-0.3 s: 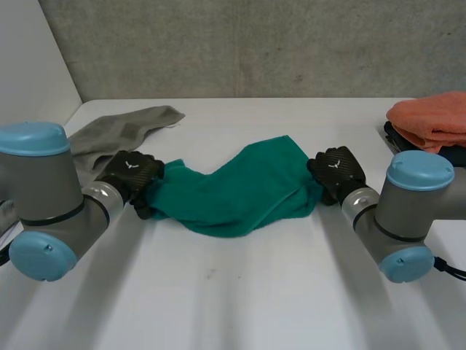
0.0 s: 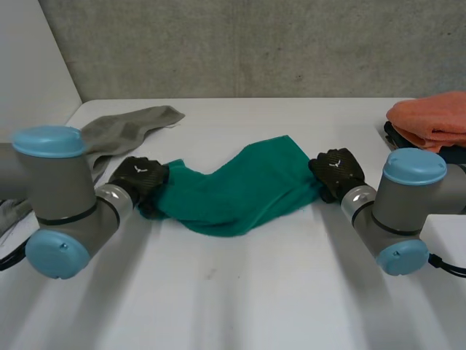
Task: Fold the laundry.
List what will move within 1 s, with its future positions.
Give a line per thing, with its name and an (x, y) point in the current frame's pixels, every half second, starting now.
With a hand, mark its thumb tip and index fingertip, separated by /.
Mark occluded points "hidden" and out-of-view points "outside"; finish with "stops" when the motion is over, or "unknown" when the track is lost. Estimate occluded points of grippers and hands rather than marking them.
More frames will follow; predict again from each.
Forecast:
green towel: (239, 189) (203, 182) (217, 198)
left black-gloved robot hand: (150, 211)/(165, 182) (131, 157)/(143, 133) (126, 203)/(140, 176)
right black-gloved robot hand: (325, 198)/(315, 176) (357, 166)/(341, 143) (342, 177)/(330, 159)

